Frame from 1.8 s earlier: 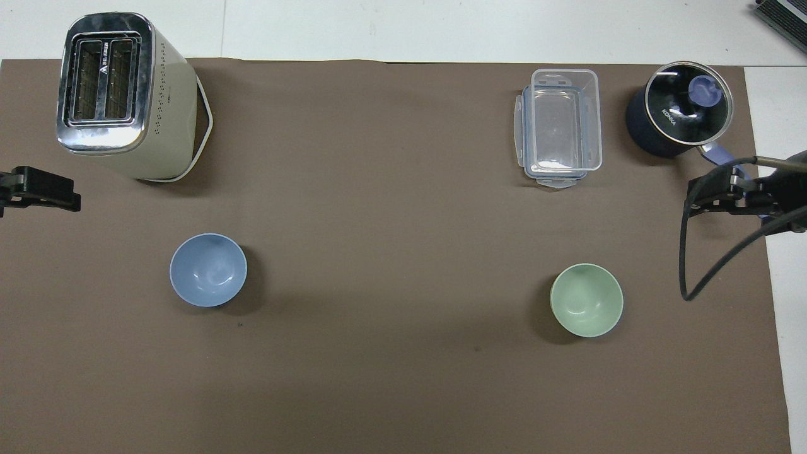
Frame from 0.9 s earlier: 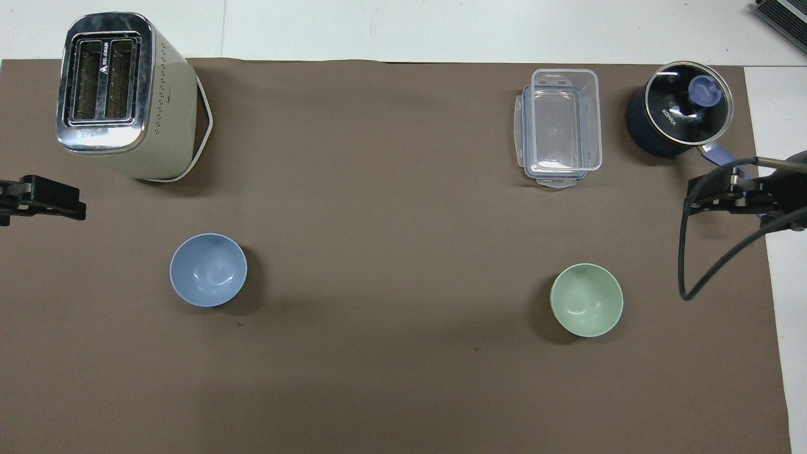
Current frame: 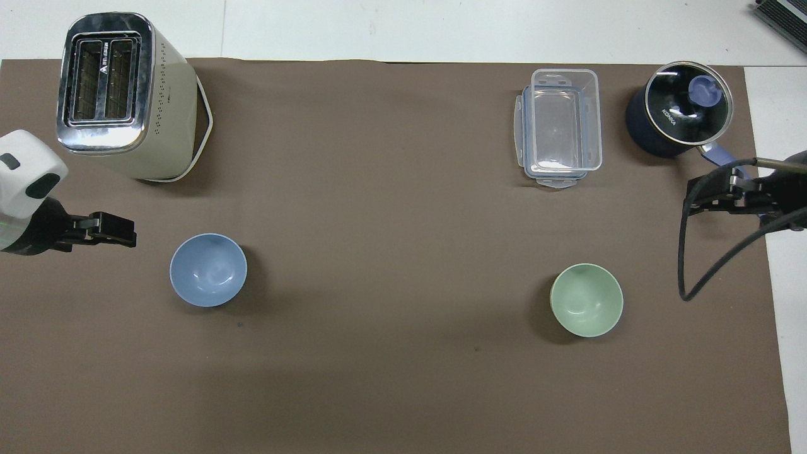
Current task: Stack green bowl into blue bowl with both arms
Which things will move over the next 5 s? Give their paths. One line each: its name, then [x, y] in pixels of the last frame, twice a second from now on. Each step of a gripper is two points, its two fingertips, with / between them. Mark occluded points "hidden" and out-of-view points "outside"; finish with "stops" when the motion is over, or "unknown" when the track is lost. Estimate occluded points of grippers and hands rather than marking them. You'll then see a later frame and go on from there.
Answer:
blue bowl: [208, 270] [208, 270] [208, 270] [212, 269] [224, 267] [218, 259] [199, 247] [201, 246] [251, 261] [350, 290] [373, 311]
robot's left gripper: [132, 240]/[72, 245] [167, 253]/[114, 257] [205, 269]/[157, 271] [218, 279]/[172, 281] [209, 280]/[201, 281] [197, 268]/[194, 268] [166, 249]/[163, 249] [181, 254]/[178, 254] [254, 268]/[251, 268] [322, 289]/[319, 288] [349, 311]/[344, 311]

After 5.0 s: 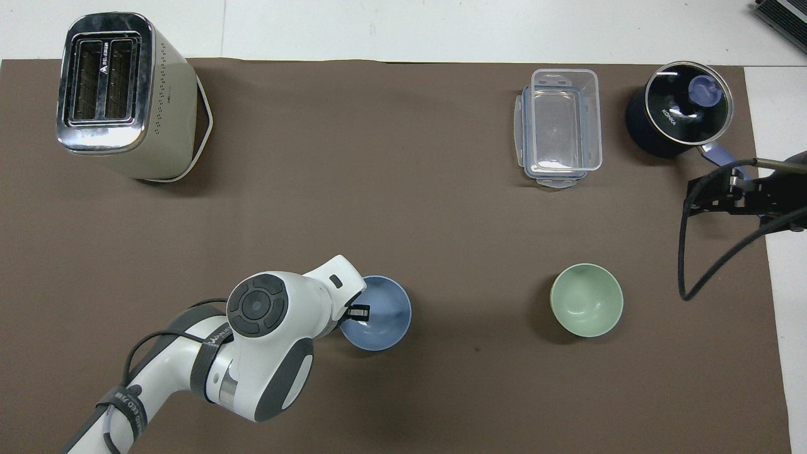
green bowl: [586, 300] [586, 300] [586, 300] [586, 300] [586, 300] [586, 300] [586, 300] [586, 300] [585, 300] [578, 299] [503, 305]
robot's left gripper: [350, 312]/[343, 311] [339, 276]/[297, 279] [264, 227]/[219, 240] [176, 208]/[122, 211] [129, 200]/[64, 199] [120, 199]/[53, 199] stops
robot's right gripper: [760, 225]/[687, 209] [760, 225]/[687, 209] [760, 223]/[687, 208] [746, 226]/[679, 213] [701, 245]/[642, 236] [655, 278]/[605, 271] [650, 295]/[604, 292] [638, 301]/[603, 301] [612, 303]/[602, 302] [594, 298]/[592, 298] [516, 309]/[514, 309]

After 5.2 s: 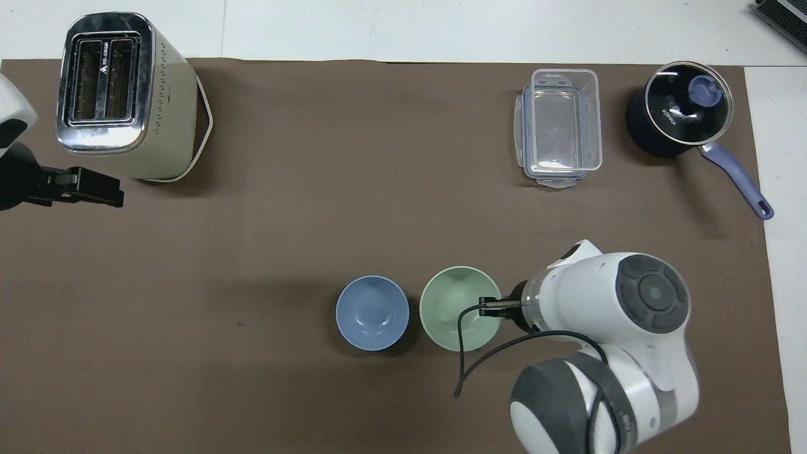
green bowl: [460, 309] [416, 313] [382, 312] [370, 320] [371, 322] [370, 315] stops
robot's right gripper: [488, 313]/[486, 313] [431, 315]/[429, 315] [415, 317]/[413, 317] [409, 327]/[407, 327] [408, 324]/[406, 324] [408, 319]/[406, 319] [411, 321]/[406, 320] [441, 312]/[414, 308] [562, 274]/[511, 265] [707, 225]/[642, 216] [759, 219]/[685, 208]

